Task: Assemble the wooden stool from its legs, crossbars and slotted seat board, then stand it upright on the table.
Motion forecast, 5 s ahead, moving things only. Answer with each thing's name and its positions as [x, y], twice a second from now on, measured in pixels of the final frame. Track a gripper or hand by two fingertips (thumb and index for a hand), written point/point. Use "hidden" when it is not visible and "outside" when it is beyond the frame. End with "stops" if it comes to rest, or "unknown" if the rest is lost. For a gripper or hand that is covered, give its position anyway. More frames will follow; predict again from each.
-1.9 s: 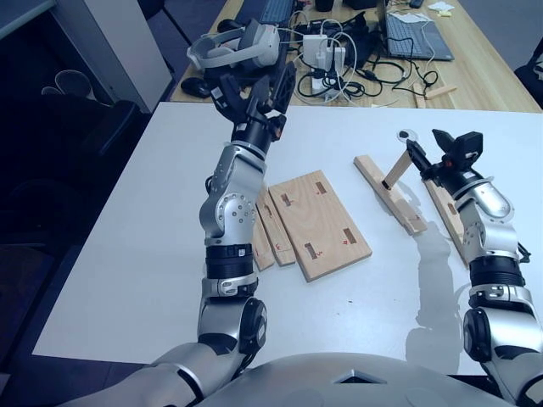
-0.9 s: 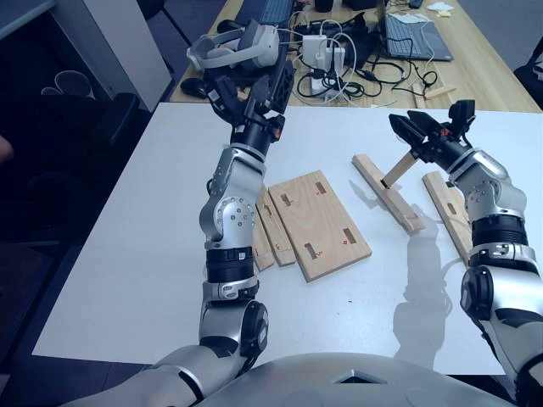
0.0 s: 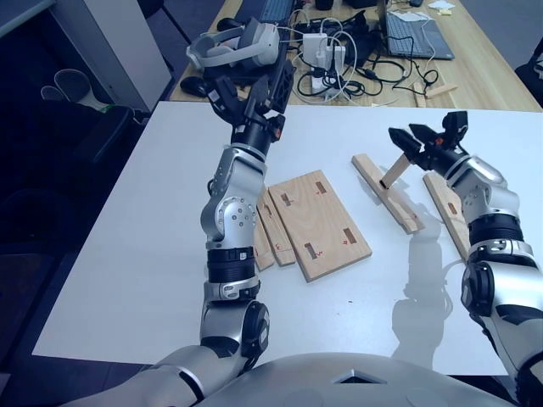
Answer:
wooden leg joined to crossbar: [388, 193] [388, 191] [387, 191] [387, 190] [388, 190] [398, 186] [402, 183] [400, 184] [400, 183] [405, 179] [411, 175]
wooden crossbar with black ends: [397, 170] [397, 168] [395, 166] [397, 167] [398, 168] [406, 164] [408, 163] [406, 165] [406, 165] [416, 166] [427, 167]
left gripper: [266, 75]/[290, 61] [267, 75]/[291, 61] [269, 74]/[293, 60] [273, 72]/[297, 58] [277, 70]/[300, 56] [276, 69]/[300, 55] [275, 69]/[299, 54] [273, 68]/[297, 53] stops
right gripper: [389, 129]/[409, 125] [379, 113]/[403, 104] [380, 94]/[406, 81] [386, 117]/[403, 106] [393, 139]/[399, 132] [398, 135]/[404, 128] [393, 130]/[400, 124] [371, 137]/[375, 132] [383, 148]/[388, 144] [403, 151]/[409, 148] [407, 157]/[413, 153]
hand on the right: outside outside [158, 99]/[169, 82] [156, 103]/[169, 90] [154, 107]/[170, 98] [143, 107]/[161, 104] [149, 93]/[166, 92] [132, 108]/[153, 111] [104, 139]/[119, 149] [119, 130]/[126, 142] [138, 113]/[144, 123]
hand on the left: outside outside outside outside outside outside [14, 177]/[16, 189] [29, 210]/[27, 226] [44, 206]/[42, 225] [79, 180]/[78, 195] [111, 153]/[109, 163]

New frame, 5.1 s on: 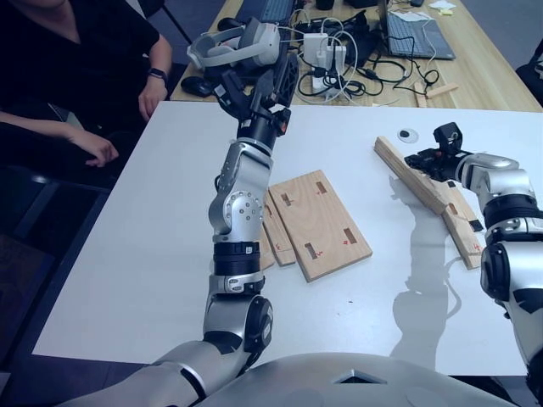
wooden leg joined to crossbar: [411, 175] [411, 175] [405, 175] [396, 167] [388, 120] [370, 78] [347, 80] [335, 85] [330, 90] [321, 73] [299, 50]
wooden crossbar with black ends: [428, 167] [428, 166] [423, 166] [418, 156] [422, 96] [411, 37] [383, 34] [366, 37] [362, 41] [351, 27] [328, 9]
left gripper: [271, 69]/[294, 53] [268, 68]/[292, 52] [267, 70]/[291, 54] [266, 73]/[289, 58] [260, 79]/[278, 65] [265, 69]/[282, 55] [277, 57]/[296, 42] [278, 67]/[294, 52] [278, 70]/[294, 56] [267, 50]/[279, 36] [245, 24]/[254, 9]
right gripper: [405, 159]/[411, 156] [404, 182]/[410, 178] [404, 195]/[412, 190] [404, 190]/[416, 182] [404, 148]/[419, 137] [399, 107]/[409, 90] [382, 106]/[389, 86] [371, 109]/[376, 87] [365, 114]/[369, 90] [385, 151]/[388, 128] [395, 190]/[398, 179]
hand on the right: [141, 110]/[147, 120] [146, 104]/[153, 113] [150, 101]/[160, 108] [89, 98]/[101, 106] [16, 92]/[29, 106] outside outside outside outside outside outside
hand on the left: [114, 149]/[112, 159] [99, 86]/[110, 93] [80, 48]/[96, 50] [36, 32]/[48, 30] [2, 19]/[12, 16] outside [3, 32]/[15, 30] [8, 29]/[21, 23] [13, 52]/[30, 44] outside outside

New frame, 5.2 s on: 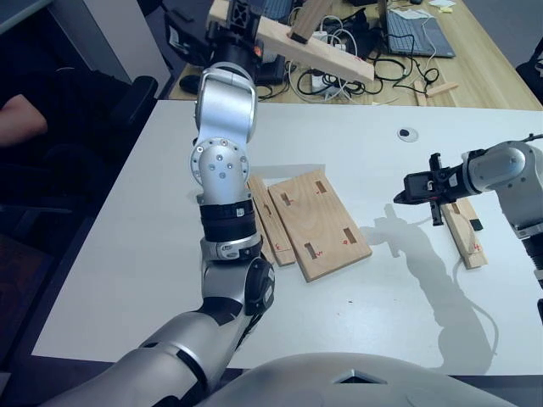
wooden leg joined to crossbar: [291, 42] [293, 47] [303, 55] [298, 56] [277, 75] [254, 107] [257, 144] [260, 143] [268, 143] stops
wooden crossbar with black ends: [319, 4] [323, 8] [338, 18] [337, 21] [322, 49] [299, 101] [298, 148] [301, 151] [309, 154] [314, 153] [313, 151]
slotted wooden seat board: [319, 224] [309, 224] [286, 223] [286, 215] [296, 184] [306, 173] [306, 174] [306, 173] [310, 168] [311, 163] [311, 162]
wooden leg with slot: [251, 223] [247, 223] [232, 222] [228, 223] [220, 222] [219, 221] [219, 222] hidden [219, 222] stops
wooden leg marked 3: [271, 219] [265, 219] [248, 215] [245, 215] [241, 214] [241, 213] [241, 214] [241, 214] hidden hidden [240, 213]
left gripper: [237, 15]/[245, 0] [239, 19]/[247, 2] [252, 23]/[263, 8] [249, 19]/[260, 6] [230, 39]/[243, 26] [214, 66]/[232, 59] [225, 104]/[245, 102] [233, 106]/[252, 104] [248, 110]/[266, 106] [255, 103]/[277, 100] [213, 83]/[251, 84]
right gripper: [394, 201]/[397, 196] [350, 238]/[351, 232] [308, 223]/[311, 217] [284, 223]/[287, 218] [305, 187]/[308, 182] [361, 161]/[366, 158] [403, 152]/[408, 149] [404, 145]/[409, 142] [413, 127]/[418, 125] [412, 126]/[417, 124] [413, 134]/[418, 132]
hand on the right: outside outside [4, 107]/[15, 127] [7, 105]/[28, 118] [55, 99]/[67, 107] [136, 84]/[154, 93] [137, 94]/[152, 102] [157, 81]/[165, 92] [176, 72]/[180, 84] [127, 76]/[136, 90] [38, 72]/[43, 83]
hand on the left: outside [5, 59]/[15, 52] [22, 53]/[37, 43] [14, 56]/[30, 46] [29, 90]/[45, 90] [82, 149]/[97, 150] [117, 178]/[129, 169] outside outside outside [146, 114]/[156, 112]

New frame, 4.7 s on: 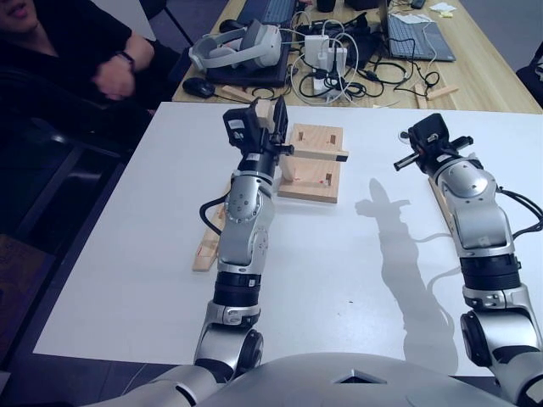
wooden leg with slot: [219, 222] [219, 222] [219, 222] [219, 222] [219, 222] [219, 222] [217, 223] [214, 223] [211, 222] [215, 203] [214, 157]
left gripper: [256, 98]/[282, 95] [185, 72]/[231, 76] [187, 194]/[224, 204] [187, 207]/[224, 218] [187, 218]/[222, 230] [185, 225]/[220, 239] [185, 232]/[217, 244] [183, 237]/[214, 248] [182, 240]/[208, 252] [188, 224]/[209, 233] [189, 189]/[212, 196]
right gripper: [409, 131]/[414, 128] [415, 136]/[420, 134] [420, 138]/[425, 137] [427, 140]/[432, 139] [430, 143]/[436, 142] [431, 145]/[436, 144] [430, 146]/[436, 145] [429, 142]/[435, 141] [420, 141]/[425, 140] stops
hand on the right: [95, 80]/[107, 95] [0, 66]/[0, 75] outside outside [6, 79]/[4, 84] [27, 64]/[25, 76] [64, 50]/[79, 68] [23, 68]/[28, 82] [0, 78]/[0, 88] [3, 70]/[9, 85] [7, 66]/[16, 85]

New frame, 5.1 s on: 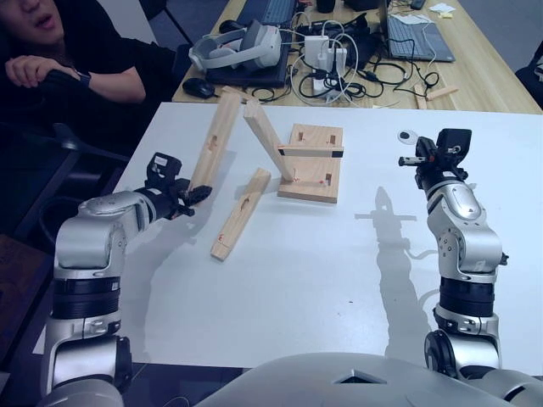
wooden leg joined to crossbar: [268, 141] [268, 141] [268, 141] [268, 141] [268, 141] [268, 141] [269, 140] [269, 140] [270, 139] [277, 155] [281, 161]
wooden crossbar with black ends: [311, 151] [311, 151] [311, 151] [311, 151] [311, 151] [311, 151] [311, 151] [312, 151] [312, 152] [319, 163] [323, 164]
wooden leg with slot: [214, 148] [176, 44] [242, 23] [286, 11] [298, 13] [310, 15] [335, 45] [364, 82] [392, 120] [378, 139] [378, 142]
left gripper: [189, 181]/[212, 188] [161, 93]/[193, 96] [216, 68]/[250, 75] [250, 52]/[284, 65] [253, 52]/[285, 71] [255, 51]/[286, 78] [248, 59]/[280, 88] [240, 68]/[272, 98] [231, 78]/[265, 109] [250, 95]/[281, 120] [194, 67]/[233, 78]
right gripper: [418, 138]/[423, 137] [465, 95]/[472, 93] [379, 36]/[397, 35] [330, 0]/[355, 0] [338, 0]/[363, 0] [346, 0]/[370, 0] [363, 24]/[387, 22] [383, 53]/[407, 50] [402, 83]/[426, 78] [385, 106]/[406, 101] [380, 111]/[401, 106]
hand on the right: [8, 66]/[17, 85] [2, 70]/[8, 86] [23, 62]/[31, 79] [43, 56]/[52, 73] [59, 52]/[72, 69] [76, 49]/[93, 65] [56, 55]/[70, 71] [28, 63]/[36, 79] [0, 71]/[3, 87] [20, 64]/[29, 82] [71, 50]/[88, 66]

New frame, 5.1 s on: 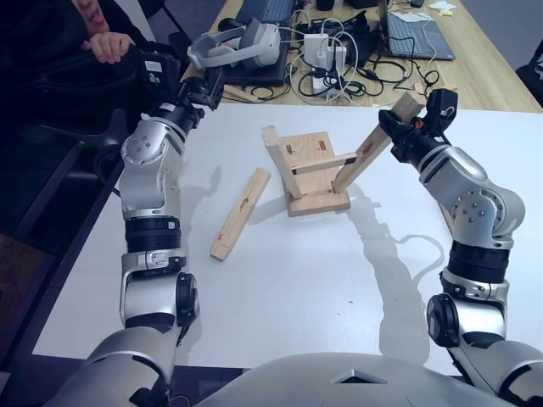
wooden leg joined to crossbar: [282, 162] [293, 164] [302, 167] [303, 171] [303, 171] [302, 170] [301, 170] [302, 170] [303, 171] [305, 171] [307, 171]
wooden crossbar with black ends: [324, 164] [335, 162] [341, 164] stops
slotted wooden seat board: [312, 173] [323, 173] [320, 177] [316, 179] [316, 179] [316, 179] [316, 179] [317, 179] stops
left gripper: [180, 59]/[221, 68] [171, 52]/[211, 57] [179, 47]/[214, 50] [222, 72]/[263, 98] [262, 100]/[297, 137] [298, 128]/[324, 170] [304, 143]/[328, 166] [304, 145]/[325, 164] [304, 147]/[324, 163] [306, 147]/[327, 162] [307, 147]/[328, 161]
right gripper: [379, 111]/[401, 106] [375, 109]/[397, 105] [378, 115]/[398, 110] [376, 118]/[397, 112] [374, 118]/[395, 113] [373, 118]/[394, 113] [372, 119]/[393, 114] [369, 120]/[390, 115] [365, 124]/[386, 118] [362, 135]/[383, 128] [361, 142]/[382, 134]
hand on the right: [82, 47]/[101, 62] [73, 49]/[90, 66] [18, 65]/[29, 83] [2, 71]/[11, 88] [19, 66]/[29, 84] [41, 60]/[53, 79] [13, 67]/[24, 85] [34, 63]/[45, 81] [58, 57]/[71, 76] [61, 58]/[75, 76] [63, 58]/[78, 76]

